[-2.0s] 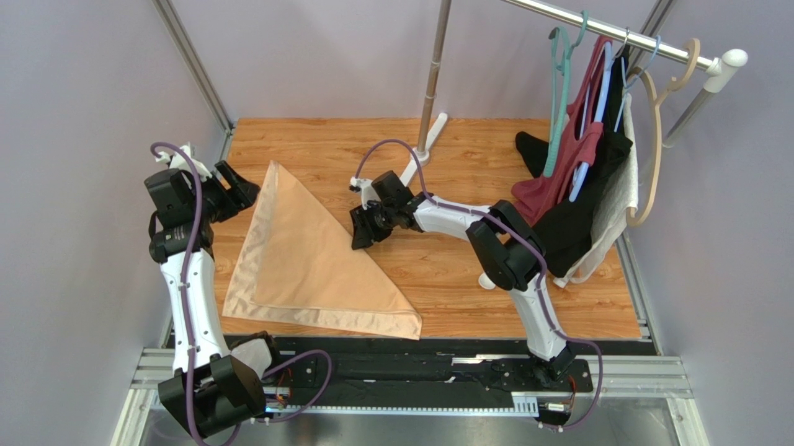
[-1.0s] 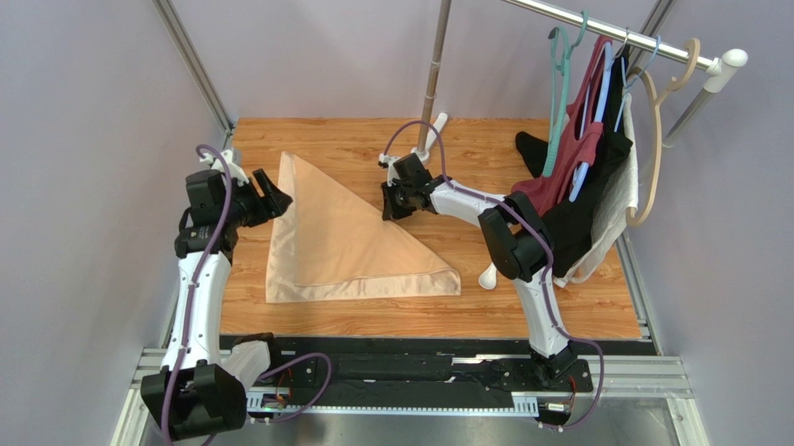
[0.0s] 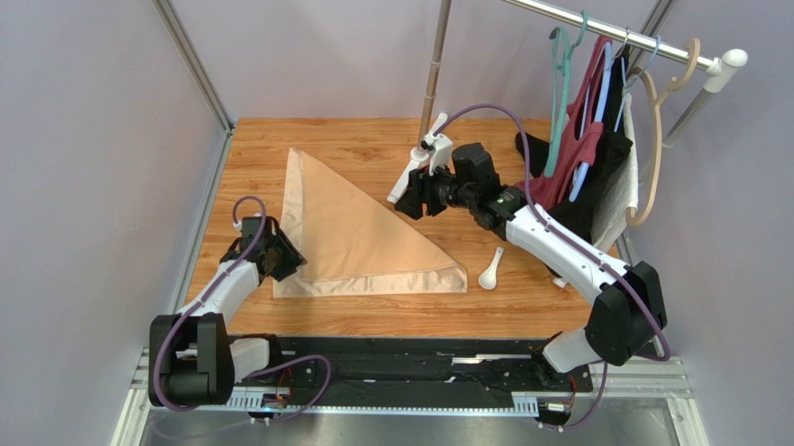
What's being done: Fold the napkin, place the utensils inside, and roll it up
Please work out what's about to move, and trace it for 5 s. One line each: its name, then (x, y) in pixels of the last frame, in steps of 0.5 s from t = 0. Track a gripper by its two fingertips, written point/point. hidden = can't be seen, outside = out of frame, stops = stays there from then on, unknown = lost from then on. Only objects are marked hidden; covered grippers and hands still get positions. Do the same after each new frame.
robot's left gripper: (295, 269)/(305, 260) (296, 271)/(306, 263) (298, 277)/(306, 270) (299, 279)/(306, 273) (302, 277)/(306, 274) (304, 276)/(304, 276) (286, 270)/(286, 270) (275, 278)/(275, 278) (272, 283)/(272, 283) (271, 289)/(271, 289) (258, 299)/(274, 276)
robot's right gripper: (396, 207)/(411, 198) (397, 208)/(412, 200) (396, 208)/(412, 200) (396, 208)/(412, 200) (396, 208)/(412, 200) (399, 207)/(415, 200) (412, 205)/(429, 199) (419, 204)/(435, 197) stops

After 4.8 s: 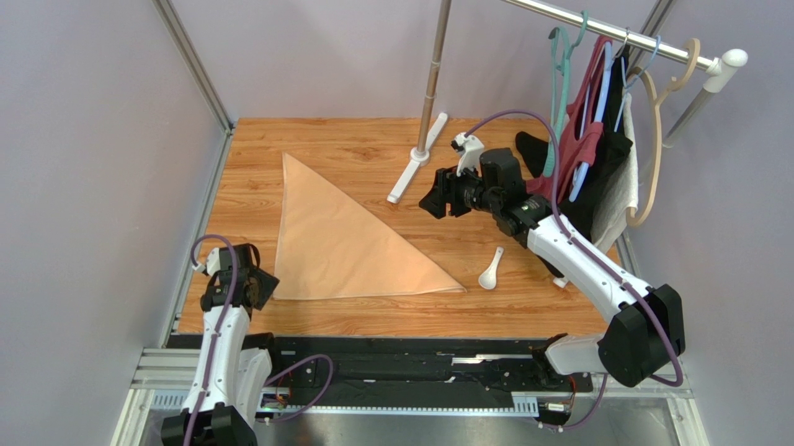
white spoon: (491, 271) (491, 271) (491, 271) (491, 271) (483, 265) (452, 249) (395, 220) (372, 226) stops
robot's left gripper: (266, 294)/(272, 284) (238, 254)/(260, 235) (257, 204)/(284, 199) (253, 205)/(281, 201) (256, 205)/(284, 202) stops
robot's right gripper: (421, 204)/(438, 197) (428, 213)/(446, 208) (485, 255)/(506, 258) (485, 258)/(503, 262) (483, 255)/(486, 255) (442, 238)/(445, 238) (382, 209)/(384, 207) (359, 223)/(360, 221) stops

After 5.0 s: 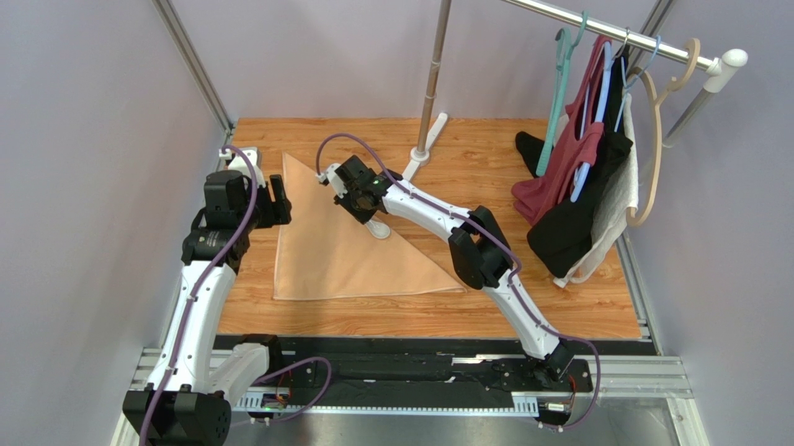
robot's right gripper: (361, 218)/(363, 215) (357, 219)/(359, 217) (354, 230)/(367, 216) (394, 228)/(413, 217) (451, 263)/(469, 262) (461, 279)/(471, 282) (457, 280)/(466, 283) (459, 283)/(464, 284) (459, 286)/(466, 287) (460, 286)/(467, 288) (462, 292)/(468, 293)

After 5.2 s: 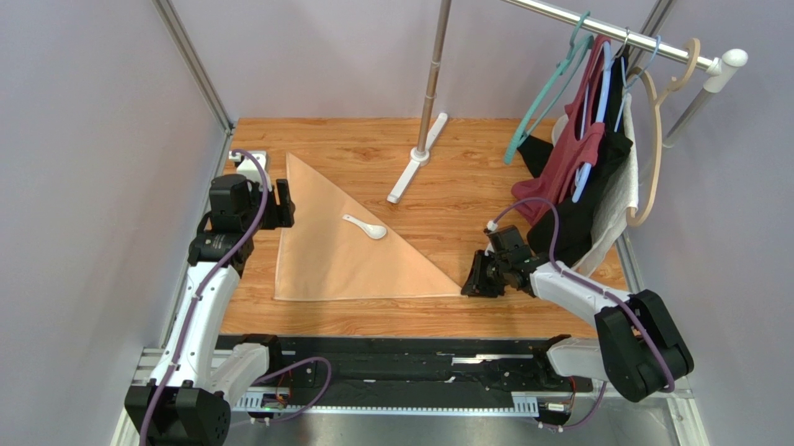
robot's left gripper: (267, 205)/(294, 206) (267, 205)/(294, 206) (267, 205)/(294, 206) (268, 205)/(295, 205) (268, 204)/(295, 205) (269, 204)/(296, 205) (271, 204)/(298, 205) (272, 204)/(299, 206) (272, 205)/(299, 206) (273, 206)/(300, 207) (302, 220)/(323, 212)
robot's right gripper: (462, 292)/(467, 294) (464, 293)/(464, 293) (472, 282)/(472, 282) (423, 236)/(423, 236) (381, 213)/(381, 213) (365, 194)/(365, 194) (353, 195)/(353, 195) (352, 199)/(352, 199) (349, 202)/(354, 201) (355, 209)/(372, 203) (401, 228)/(418, 224)

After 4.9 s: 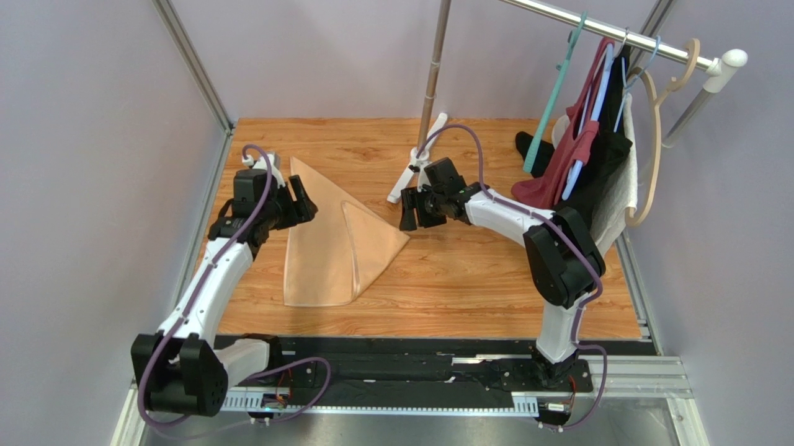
robot's left gripper: (293, 214)/(316, 208) (317, 241)/(335, 226) (312, 232)/(328, 216) (309, 223)/(326, 207) (284, 179)/(304, 164) (277, 196)/(301, 186) (280, 219)/(303, 210) (282, 223)/(305, 213) (285, 224)/(308, 215) (282, 232)/(305, 221) (247, 226)/(269, 210)
robot's right gripper: (400, 228)/(417, 224) (401, 224)/(417, 222) (392, 217)/(407, 217) (384, 231)/(397, 232) (367, 268)/(381, 267) (361, 233)/(379, 227) (358, 206)/(374, 203) (359, 205)/(369, 204) (366, 206)/(366, 206) (379, 209)/(386, 210) (327, 216)/(341, 210)

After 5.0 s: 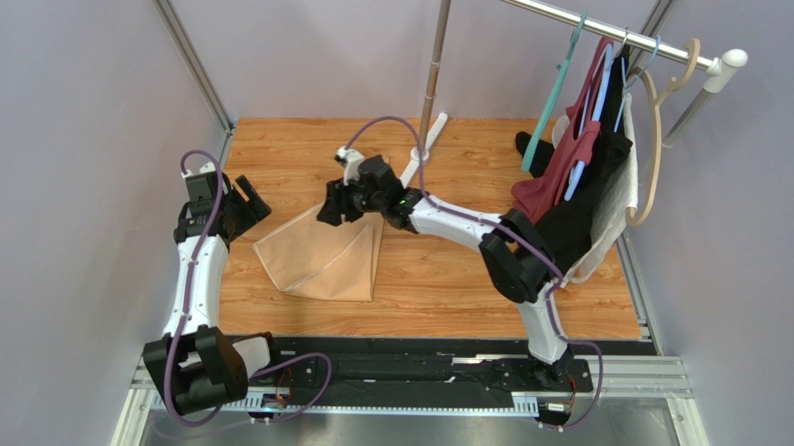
peach cloth napkin: (330, 244) (330, 244) (323, 236) (321, 234) (321, 234) (317, 243) (308, 257) (300, 266) stops
robot's left gripper: (246, 225)/(268, 209) (238, 218)/(261, 201) (235, 217)/(258, 200) (235, 219)/(257, 201) (233, 217)/(255, 200) (234, 217)/(256, 200) (236, 216)/(257, 199) (238, 214)/(259, 197) (243, 219)/(263, 202) (277, 240)/(297, 223) (286, 254)/(303, 236)
robot's right gripper: (318, 218)/(332, 212) (287, 262)/(299, 256) (272, 241)/(286, 239) (274, 245)/(288, 241) (342, 179)/(357, 178) (343, 202)/(357, 203) (345, 211)/(360, 216) (333, 217)/(348, 223) (349, 199)/(366, 200) (361, 195)/(377, 196) (365, 201)/(382, 202)

